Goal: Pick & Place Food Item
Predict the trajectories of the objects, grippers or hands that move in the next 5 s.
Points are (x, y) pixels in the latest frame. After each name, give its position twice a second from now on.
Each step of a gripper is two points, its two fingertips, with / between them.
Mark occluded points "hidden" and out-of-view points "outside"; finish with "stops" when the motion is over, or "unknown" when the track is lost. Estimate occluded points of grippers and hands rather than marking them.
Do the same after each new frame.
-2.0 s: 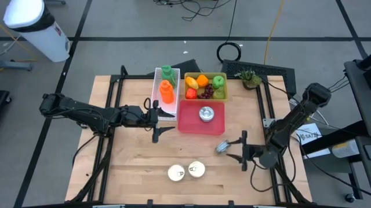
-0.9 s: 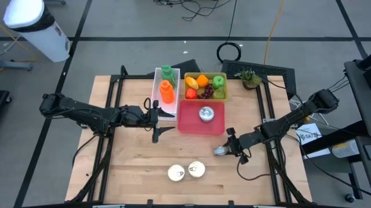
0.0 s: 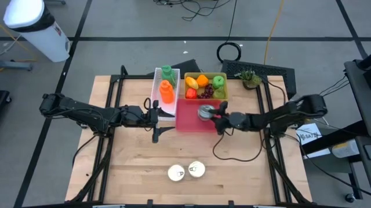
silver can: (206, 112) (203, 112) (203, 112) (203, 113) (205, 114) (210, 125) (210, 125) (212, 132) stops
red tray: (199, 116) (197, 116) (197, 116) (197, 116) (197, 116) (198, 117) (198, 117) (199, 122) stops
robot's right gripper: (208, 115)/(208, 110) (207, 115)/(207, 110) (206, 117)/(208, 106) (206, 118)/(208, 107) (207, 119)/(210, 108) (206, 120)/(209, 109) (210, 130)/(212, 118) (209, 136)/(208, 125) (206, 138)/(206, 125) (208, 164)/(207, 150) (201, 170)/(201, 168)

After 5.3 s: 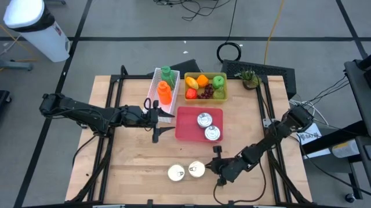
blue can with gold lid: (197, 169) (202, 171) (208, 174) (210, 177) (208, 173) (207, 171) (203, 167) (200, 162) (197, 160) (195, 157) (192, 154)
robot's right gripper: (205, 167)/(205, 166) (206, 168)/(206, 168) (211, 164)/(211, 164) (213, 174)/(213, 174) (221, 203)/(214, 190) (215, 179)/(216, 167) (206, 179)/(208, 168) (205, 169)/(208, 159) (198, 166)/(201, 156) (196, 162)/(200, 152) (194, 160)/(196, 153)

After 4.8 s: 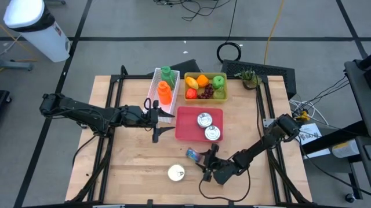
blue can with gold lid: (194, 155) (191, 153) (190, 141) (189, 130) (188, 118) stops
robot's left gripper: (175, 117)/(175, 127) (175, 117)/(175, 127) (175, 117)/(175, 127) (175, 117)/(175, 127) (175, 117)/(175, 127) (175, 117)/(175, 127) (176, 115)/(177, 125) (175, 158)/(172, 163) (174, 173)/(174, 173) (171, 174)/(171, 174) (167, 168)/(167, 168)
robot's right gripper: (195, 162)/(198, 154) (193, 159)/(195, 152) (189, 130)/(190, 123) (193, 121)/(192, 115) (192, 125)/(189, 116) (196, 138)/(197, 127) (210, 158)/(206, 148) (219, 152)/(215, 142) (219, 146)/(217, 136) stops

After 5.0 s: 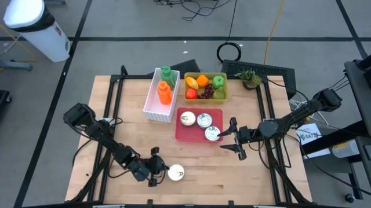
blue can with gold lid: (176, 173) (166, 165) (171, 159) (174, 156) (177, 154) (181, 152) (184, 151) (186, 151) (188, 151) (191, 152) (192, 153)
robot's left gripper: (167, 168)/(167, 168) (162, 160)/(162, 161) (154, 158)/(156, 160) (160, 164)/(165, 172) (170, 159)/(175, 168) (172, 152)/(177, 161) (175, 148)/(180, 157) (178, 145)/(182, 155) (180, 150)/(180, 162) (190, 144)/(189, 156) (193, 145)/(191, 160)

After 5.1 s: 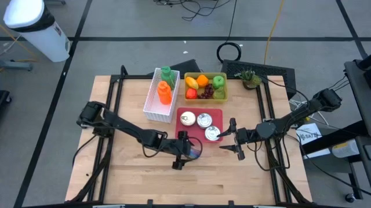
blue can with gold lid: (192, 153) (192, 151) (192, 148) (186, 125) (187, 116) stops
robot's left gripper: (194, 146)/(191, 160) (193, 145)/(191, 159) (192, 146)/(191, 154) (189, 120)/(188, 127) (189, 110)/(189, 117) (189, 116)/(189, 127) (188, 112)/(190, 122) (172, 112)/(172, 125) (130, 100)/(130, 112) (144, 115)/(144, 125) (144, 122)/(143, 132)
robot's right gripper: (218, 146)/(216, 137) (218, 146)/(216, 137) (218, 146)/(216, 137) (218, 146)/(216, 136) (217, 146)/(216, 136) (217, 146)/(216, 136) (217, 146)/(216, 136) (218, 146)/(216, 136) (218, 146)/(216, 136) (222, 142)/(220, 132) (229, 132)/(228, 123)

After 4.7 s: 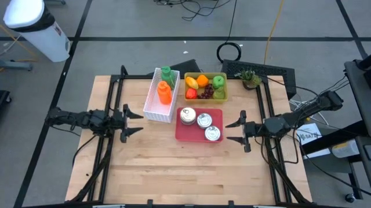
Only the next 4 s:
robot's left gripper: (145, 118)/(144, 129) (144, 122)/(143, 133) (144, 126)/(141, 137) (144, 123)/(142, 134) stops
robot's right gripper: (225, 137)/(224, 128) (230, 129)/(230, 121) (232, 126)/(233, 117) stops

